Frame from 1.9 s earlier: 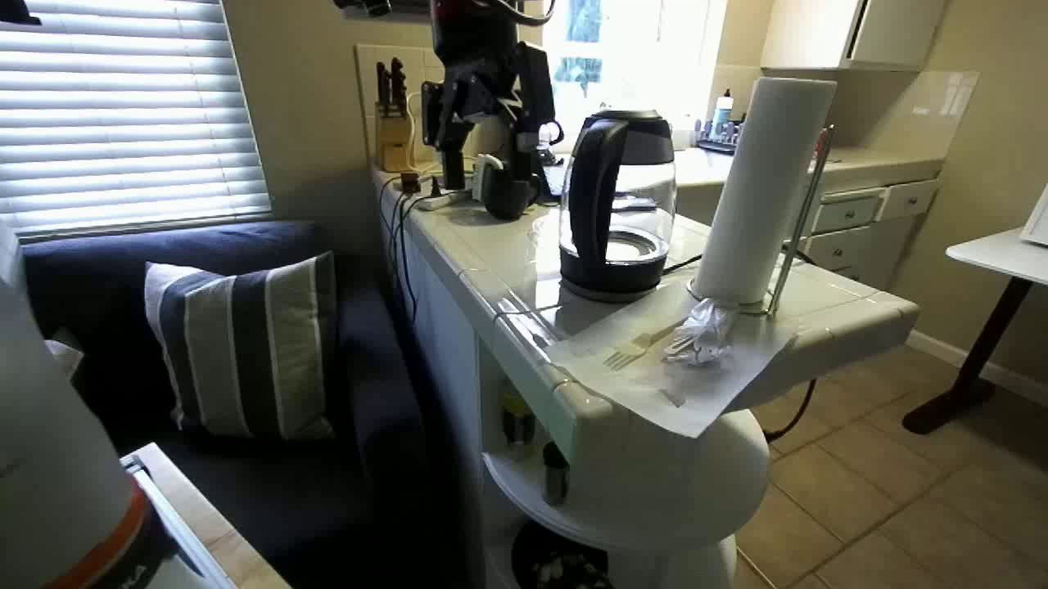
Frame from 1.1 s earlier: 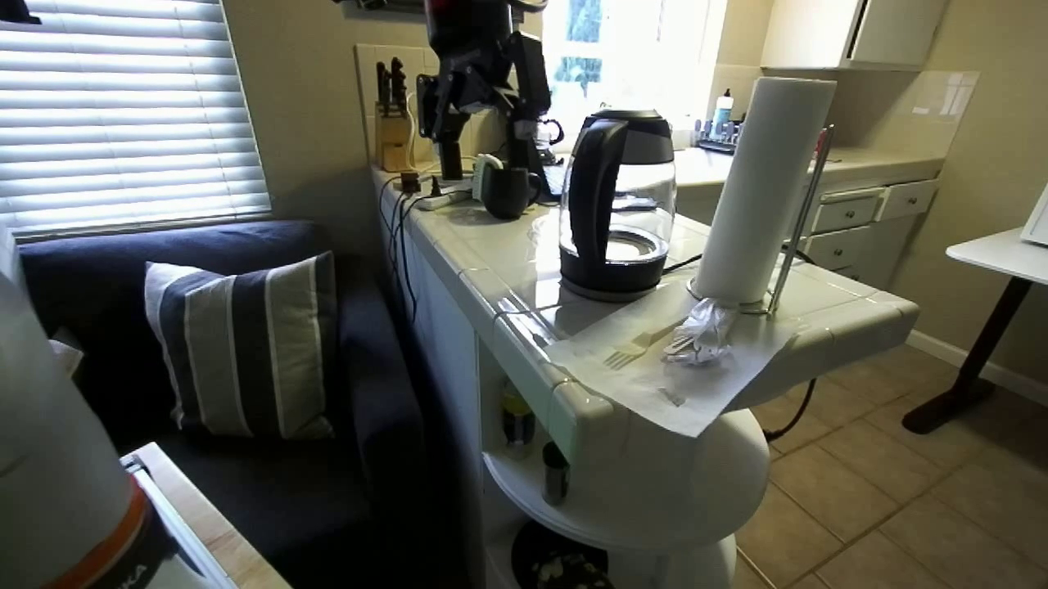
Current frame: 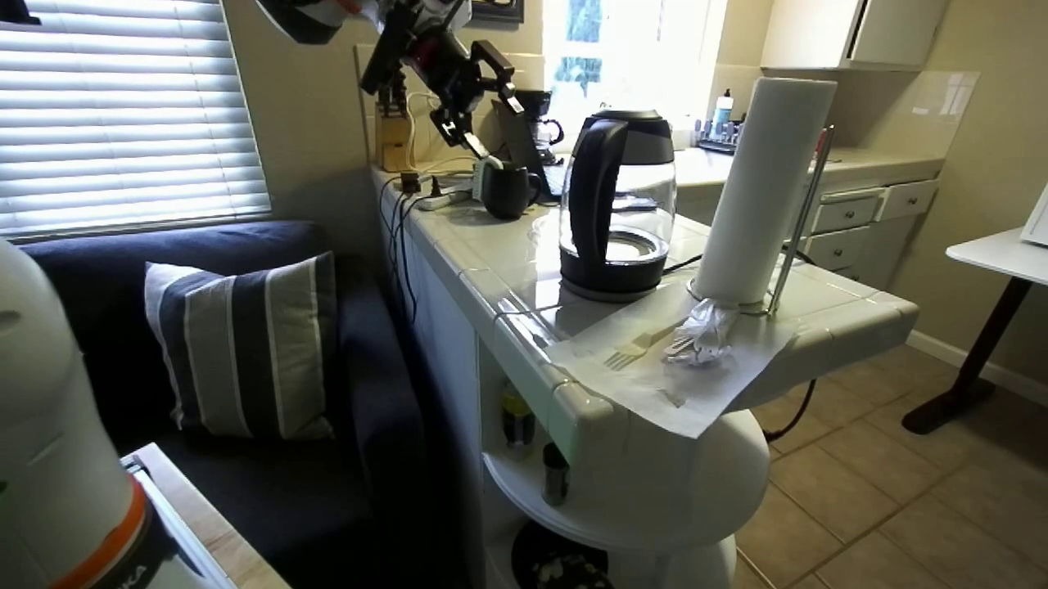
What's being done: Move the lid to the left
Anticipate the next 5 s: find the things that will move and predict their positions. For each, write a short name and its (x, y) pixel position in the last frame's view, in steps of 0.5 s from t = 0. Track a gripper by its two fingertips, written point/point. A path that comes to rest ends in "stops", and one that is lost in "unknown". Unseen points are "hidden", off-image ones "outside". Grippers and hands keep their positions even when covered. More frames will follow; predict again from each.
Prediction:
gripper: (520, 112)/(488, 152) (520, 133)/(490, 171) (521, 128)/(491, 167) (525, 149)/(496, 183) (538, 180)/(507, 210) (545, 199)/(514, 228) (557, 202)/(528, 230) (554, 219)/(541, 230) (546, 223)/(543, 226) (536, 211)/(533, 213) (530, 190)/(527, 192)

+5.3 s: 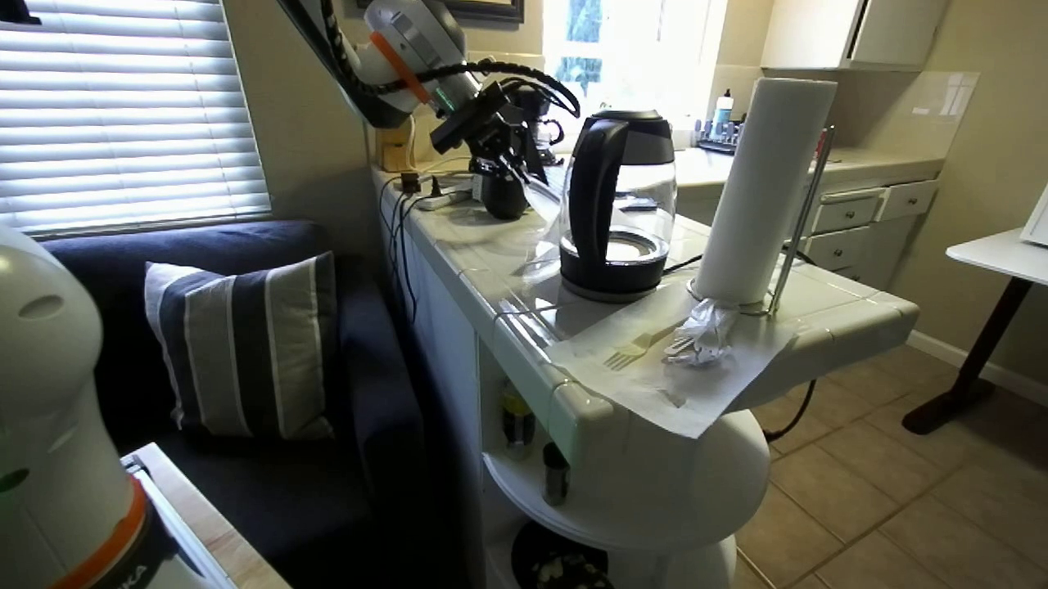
clear round plastic lid: (558, 214) (547, 201) (537, 185) (502, 180) (454, 165) (402, 142) (374, 128) (366, 124) (363, 119) (393, 121) (413, 139)
gripper: (527, 180)/(524, 183) (525, 161)/(522, 164) (520, 142)/(516, 144) (482, 137)/(479, 140) (444, 116)/(440, 119) (382, 92)/(379, 95) (333, 89)/(330, 92) (333, 92)/(330, 95) (340, 81)/(338, 84) (371, 90)/(369, 93) (393, 113)/(392, 116)

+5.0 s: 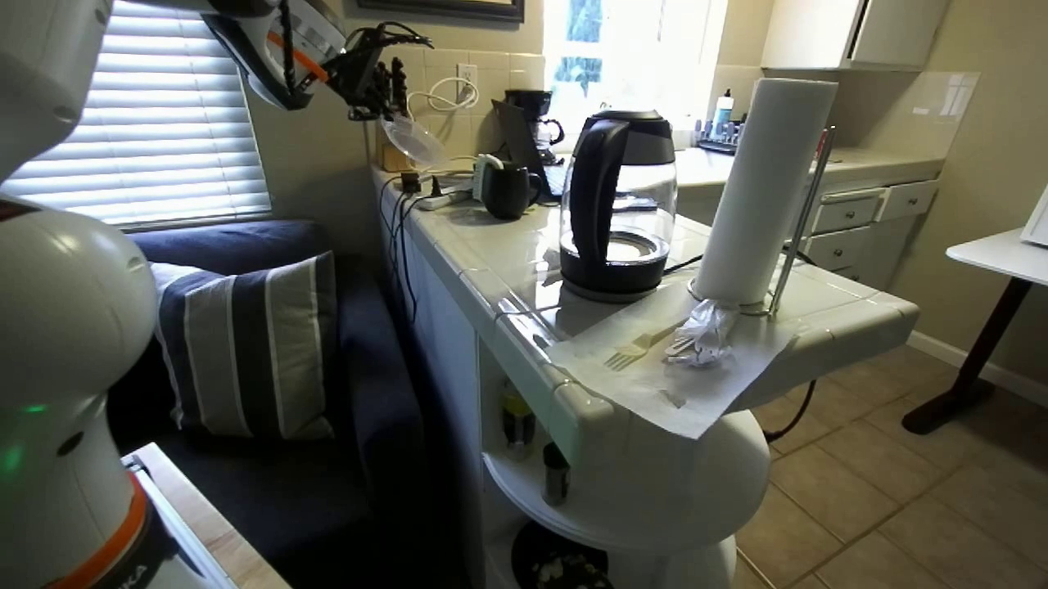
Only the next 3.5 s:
clear round plastic lid: (413, 139) (423, 138) (420, 156) (419, 162) stops
gripper: (393, 113)/(392, 116) (405, 115)/(404, 118) (404, 128)/(403, 133) (396, 116)/(390, 141) (378, 99)/(359, 126) (343, 80)/(317, 102) (324, 92)/(294, 108) (324, 126)/(287, 133)

